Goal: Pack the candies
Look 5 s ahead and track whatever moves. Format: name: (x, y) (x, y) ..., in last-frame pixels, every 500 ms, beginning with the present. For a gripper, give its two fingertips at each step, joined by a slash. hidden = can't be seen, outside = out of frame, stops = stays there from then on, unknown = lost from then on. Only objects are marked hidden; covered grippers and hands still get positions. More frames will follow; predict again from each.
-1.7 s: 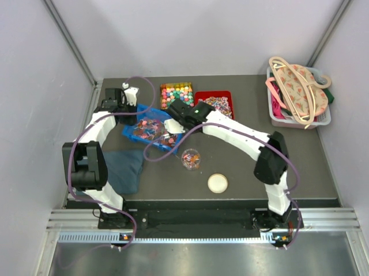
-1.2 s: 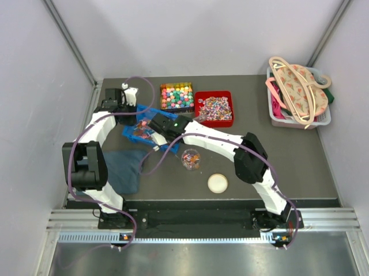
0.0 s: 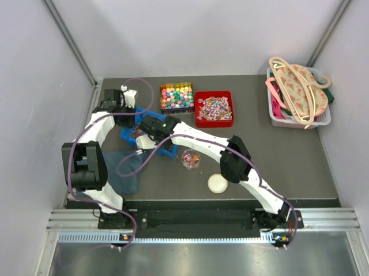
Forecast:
clear plastic scoop: (149, 130) (147, 132) (144, 133) (150, 134) (154, 134) (160, 131) (168, 129) (175, 130) (186, 138) (199, 148) (207, 156)
robot's right gripper: (173, 140)/(172, 137) (164, 142)/(164, 138) (156, 143)/(156, 140) (158, 144)/(159, 141) (164, 142)/(165, 138) (168, 140)/(169, 136) (179, 134)/(180, 131) (185, 136)/(186, 132) (193, 142)/(194, 138) (205, 149)/(206, 145) (214, 159)/(214, 155)

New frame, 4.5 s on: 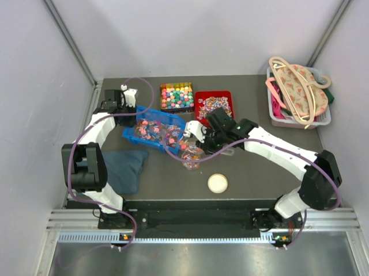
clear plastic scoop: (200, 148) (208, 156) (213, 155) (211, 154) (205, 154) (204, 154) (203, 154) (202, 154) (201, 154) (186, 141) (170, 129)
robot's right gripper: (206, 151)/(207, 147) (215, 159)/(215, 155) (221, 157)/(222, 153) (224, 154)/(224, 150) (222, 153)/(221, 149) (221, 150)/(221, 146) (222, 148)/(221, 144) (221, 148)/(220, 144) (222, 145)/(221, 141) (211, 135)/(211, 131) (191, 122)/(190, 119)

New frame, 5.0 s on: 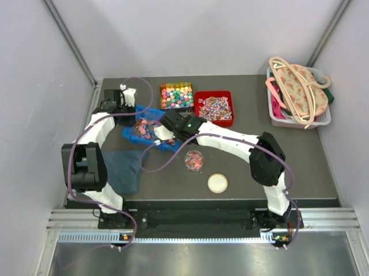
clear plastic scoop: (170, 129) (160, 128) (152, 129) (148, 131) (148, 134) (154, 136) (162, 135) (170, 129) (173, 125) stops
robot's left gripper: (134, 123)/(136, 123) (134, 123)/(136, 124) (134, 123)/(136, 124) (133, 125)/(135, 126) (133, 125)/(135, 126) (134, 124)/(136, 124) (136, 126)/(138, 126) (136, 127)/(138, 126) (143, 125)/(144, 125) (144, 126)/(145, 126) (137, 126)/(138, 126)
robot's right gripper: (191, 123)/(190, 119) (180, 132)/(178, 129) (168, 135)/(166, 132) (162, 139)/(161, 136) (158, 142)/(158, 138) (165, 138)/(166, 134) (177, 139)/(177, 135) (185, 130)/(185, 126) (185, 127)/(185, 122) (184, 126)/(184, 121) (186, 122)/(186, 118)

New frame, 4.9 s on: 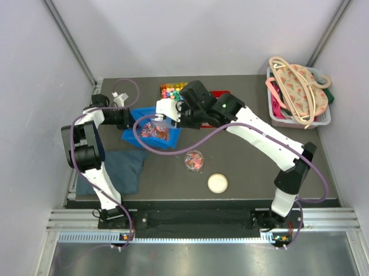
blue candy bin: (152, 128) (145, 123) (149, 125) (151, 127) (154, 127) (156, 129) (157, 132) (157, 134) stops
clear plastic scoop: (172, 122) (168, 124) (164, 124) (164, 126) (164, 128) (161, 129) (154, 130) (151, 132) (150, 135) (150, 136) (156, 137)
robot's left gripper: (139, 127)/(141, 127) (128, 124)/(130, 124) (129, 124)/(131, 124) (133, 122)/(135, 122) (134, 121)/(136, 122) (137, 124)/(139, 124) (138, 126)/(140, 127) stops
robot's right gripper: (185, 124)/(185, 119) (187, 126)/(186, 121) (180, 122)/(179, 118) (182, 125)/(181, 121) (186, 128)/(184, 124) (182, 131)/(181, 127) (176, 134)/(174, 130) (170, 139)/(169, 136) (167, 143)/(167, 140) (163, 145)/(163, 141) (166, 145)/(167, 142)

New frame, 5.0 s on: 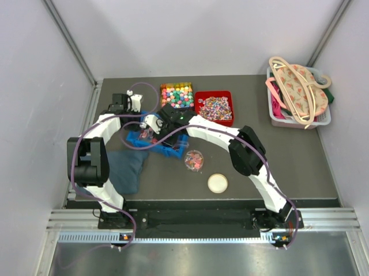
blue candy bin: (157, 135) (158, 134) (158, 134) (156, 131) (152, 129) (150, 128) stops
clear plastic scoop: (156, 137) (159, 136) (164, 136) (184, 139) (200, 147) (211, 152) (213, 153) (210, 154) (208, 154) (205, 155) (203, 155)
robot's left gripper: (139, 129)/(141, 129) (139, 129)/(140, 129) (138, 129)/(140, 129) (138, 128)/(140, 128) (131, 125)/(132, 125) (128, 125)/(130, 125) (128, 125)/(130, 125) (127, 125)/(130, 126) (126, 125)/(131, 125) (125, 124)/(130, 125) (123, 124)/(128, 124)
robot's right gripper: (166, 145)/(167, 142) (166, 142)/(167, 139) (172, 140)/(173, 137) (190, 139)/(191, 135) (208, 152)/(209, 148) (220, 153)/(220, 149) (226, 154)/(225, 149) (226, 152)/(225, 148) (226, 151)/(226, 146) (225, 152)/(224, 148) (222, 152)/(221, 148)

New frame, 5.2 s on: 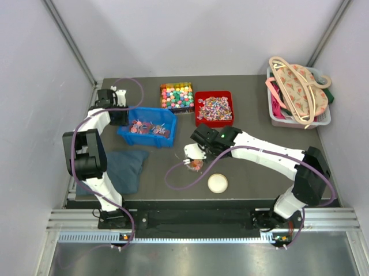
blue candy bin: (147, 127) (146, 126) (145, 126) (140, 125) (137, 123) stops
clear plastic scoop: (202, 155) (195, 136) (196, 116) (230, 109) (249, 114) (248, 118) stops
robot's left gripper: (122, 124)/(128, 124) (121, 122)/(129, 123) (117, 118)/(126, 118) (111, 115)/(120, 116) (107, 113)/(117, 113) (110, 105)/(124, 106) (119, 96)/(134, 100) (133, 110)/(147, 115) (134, 115)/(148, 122) (135, 125)/(150, 132) (136, 123)/(150, 131)
robot's right gripper: (223, 150)/(222, 146) (209, 127)/(208, 123) (207, 115)/(208, 111) (242, 114)/(245, 111) (253, 118)/(256, 116) (251, 124)/(255, 122) (246, 124)/(260, 117) (230, 133)/(238, 124) (225, 179)/(225, 170) (221, 194)/(218, 185) (220, 196)/(219, 191)

